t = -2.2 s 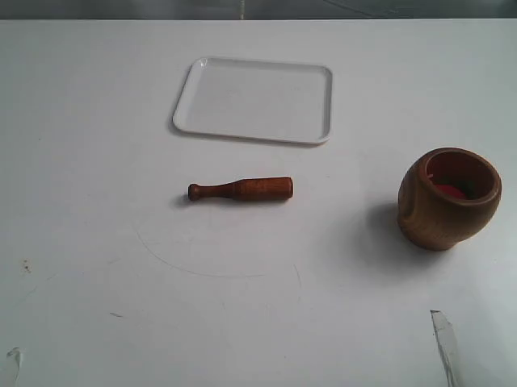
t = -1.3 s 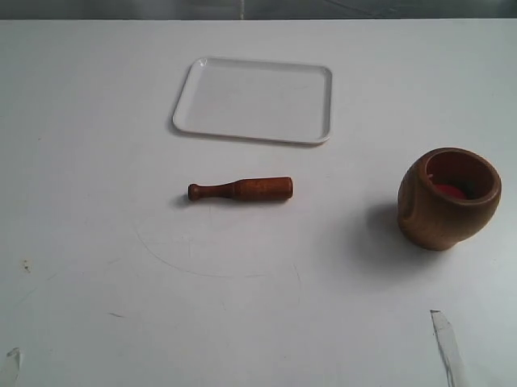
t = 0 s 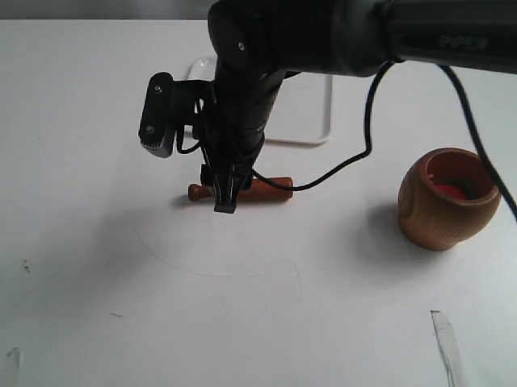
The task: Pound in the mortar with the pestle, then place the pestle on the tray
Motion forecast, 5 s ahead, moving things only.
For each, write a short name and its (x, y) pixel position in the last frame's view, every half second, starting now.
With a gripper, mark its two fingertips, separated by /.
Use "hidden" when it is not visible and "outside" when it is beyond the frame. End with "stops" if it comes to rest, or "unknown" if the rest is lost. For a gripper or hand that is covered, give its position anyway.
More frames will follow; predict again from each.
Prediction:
wooden pestle: (245, 189) (245, 189) (247, 188) (245, 136) (257, 28) (418, 72) (500, 120) (480, 134) (464, 131) (462, 128) (456, 133)
robot's right gripper: (219, 197)/(223, 157) (215, 208)/(219, 172) (220, 200)/(221, 185) (189, 133)/(194, 117) outside outside outside (491, 110)/(515, 108) (449, 125)/(472, 123) outside (453, 114)/(477, 111)

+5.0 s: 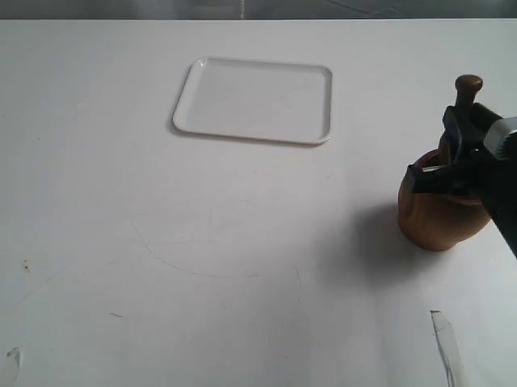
wooden pestle: (456, 133) (491, 98) (458, 137) (512, 94) (430, 70) (348, 47) (282, 39) (285, 87) (289, 86) (285, 89) (283, 73)
robot's right gripper: (453, 114)/(477, 111) (504, 61)/outside (456, 118)/(480, 114) outside (456, 122)/(480, 118) outside (237, 8)/outside (254, 90)/(260, 77) (253, 90)/(275, 48) outside outside

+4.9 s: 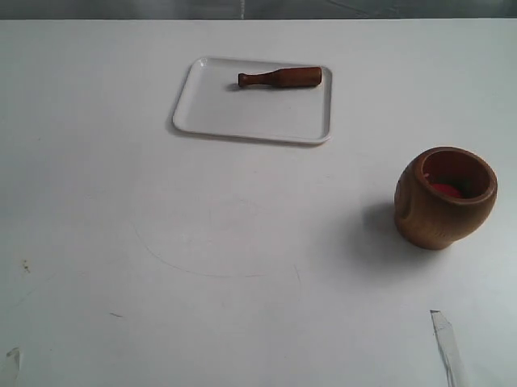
wooden pestle: (284, 78) (281, 68) stops
robot's right gripper: outside outside outside outside outside outside outside (503, 240)/(503, 240) outside outside outside

